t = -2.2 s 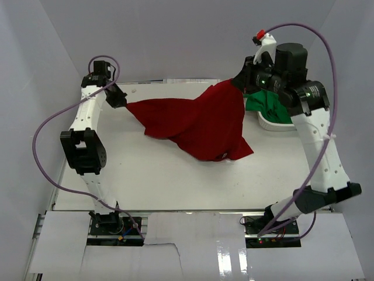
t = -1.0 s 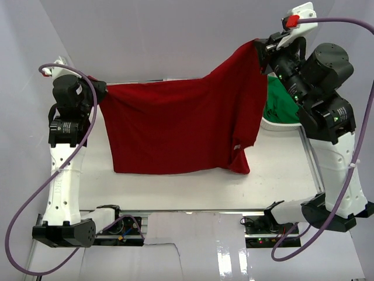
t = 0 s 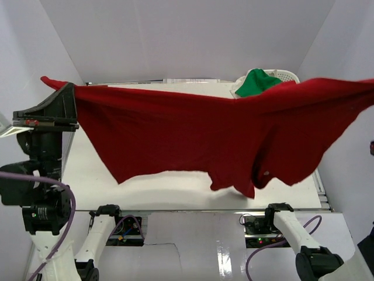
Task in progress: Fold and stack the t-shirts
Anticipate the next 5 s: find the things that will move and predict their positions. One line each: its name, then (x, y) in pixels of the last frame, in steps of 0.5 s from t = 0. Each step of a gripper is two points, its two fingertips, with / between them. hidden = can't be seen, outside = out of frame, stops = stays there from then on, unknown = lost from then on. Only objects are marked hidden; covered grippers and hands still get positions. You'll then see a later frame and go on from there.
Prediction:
red t-shirt: (219, 131) (201, 197) (192, 180) (181, 149) (183, 148) (185, 148) (186, 147) (185, 141) stops
robot's left gripper: (67, 80)/(68, 80) outside (57, 94)/(58, 94) (103, 105)/(104, 105) (120, 110)/(120, 110) (130, 103)/(130, 103) (134, 95)/(134, 95) (134, 88)/(135, 88) (136, 89)/(137, 89) (140, 96)/(140, 96) (138, 97)/(138, 97)
robot's right gripper: outside outside (358, 84)/(360, 84) (284, 73)/(284, 73) (241, 84)/(241, 84) (227, 75)/(227, 75) (224, 81)/(224, 81) (229, 71)/(230, 71) (230, 77)/(230, 76) (229, 82)/(229, 82) (230, 80)/(230, 80)

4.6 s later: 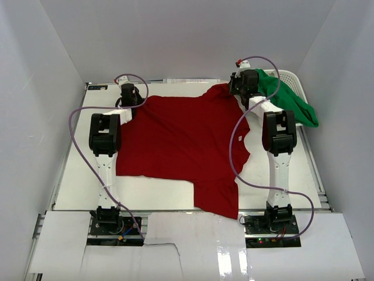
red t-shirt: (184, 142) (184, 142) (184, 141) (184, 140) (184, 140) (184, 141) (184, 144) (184, 146) (184, 147) (183, 151) (183, 153)
robot's left gripper: (140, 96)/(140, 96) (137, 96)/(137, 96) (135, 95)/(135, 95) (134, 94)/(134, 94) (131, 88)/(131, 88) (131, 95)/(131, 95) (131, 98)/(131, 98) (131, 98)/(131, 98) (130, 101)/(131, 101) (130, 109)/(130, 109) (138, 119)/(139, 119)
robot's right gripper: (229, 84)/(229, 84) (230, 80)/(230, 80) (231, 83)/(231, 83) (233, 78)/(233, 77) (235, 77)/(236, 76) (238, 81)/(239, 81) (240, 89)/(240, 89) (241, 92)/(242, 92) (242, 97)/(242, 97) (238, 116)/(239, 116) (235, 126)/(236, 126)

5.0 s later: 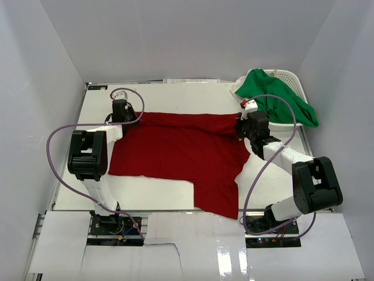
robot's left gripper: (138, 118)/(139, 118) (136, 125)/(137, 125) (127, 125)/(128, 125) (126, 118)/(127, 118) (122, 126)/(128, 122) (111, 118)/(121, 113) (111, 104)/(121, 98) (114, 113)/(123, 108) (114, 110)/(123, 105) (116, 112)/(125, 107) (118, 114)/(125, 110)
robot's right gripper: (235, 125)/(236, 125) (237, 135)/(237, 135) (236, 137)/(237, 137) (232, 142)/(233, 142) (228, 147)/(238, 145) (229, 126)/(244, 124) (227, 114)/(241, 114) (228, 118)/(240, 119) (231, 116)/(233, 116) stops

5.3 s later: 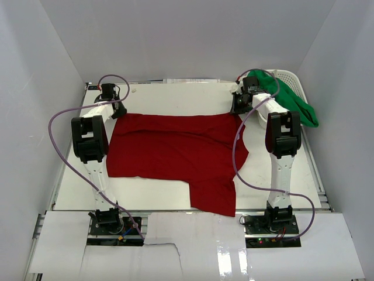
red t-shirt: (179, 153) (180, 150) (180, 146) (179, 143) stops
robot's left gripper: (120, 116)/(124, 113) (121, 112)/(121, 112) (119, 112)/(119, 112) (115, 111)/(115, 111) (113, 111)/(116, 109) (116, 99)/(119, 97) (167, 94)/(170, 92) (178, 101)/(181, 99) (189, 104)/(191, 102) (188, 112)/(191, 110) (188, 114)/(191, 112)
robot's right gripper: (231, 113)/(231, 113) (230, 110)/(231, 110) (228, 103)/(229, 103) (229, 99)/(229, 99) (224, 95)/(232, 95) (216, 90)/(225, 89) (208, 114)/(216, 113) (204, 110)/(212, 107) (203, 112)/(210, 110) (203, 116)/(209, 113) (205, 117)/(205, 117)

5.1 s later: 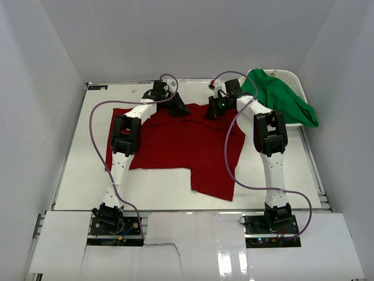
robot's right gripper: (205, 117)/(205, 117) (202, 114)/(205, 113) (202, 127)/(205, 127) (195, 133)/(198, 132) (200, 134)/(206, 131) (202, 139)/(209, 138) (200, 136)/(206, 135) (197, 130)/(203, 129) (199, 131)/(199, 131) (192, 131)/(198, 132) (191, 128)/(200, 128)

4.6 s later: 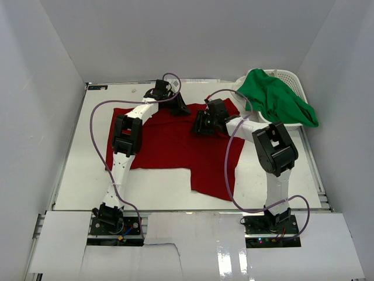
robot's left gripper: (188, 115)/(191, 113) (188, 115)/(191, 113) (188, 115)/(191, 113) (188, 116)/(191, 114) (188, 116)/(191, 114) (187, 116)/(191, 114) (187, 117)/(190, 115) (169, 107)/(173, 103) (138, 107)/(143, 103) (135, 123)/(140, 120) (128, 115)/(133, 112)
robot's right gripper: (190, 131)/(197, 132) (191, 126)/(201, 125) (198, 129)/(206, 126) (195, 124)/(201, 122) (194, 132)/(198, 131) (190, 138)/(200, 135) (206, 106)/(219, 104) (211, 111)/(224, 110) (216, 110)/(229, 109) (216, 107)/(228, 106) (218, 106)/(231, 105)

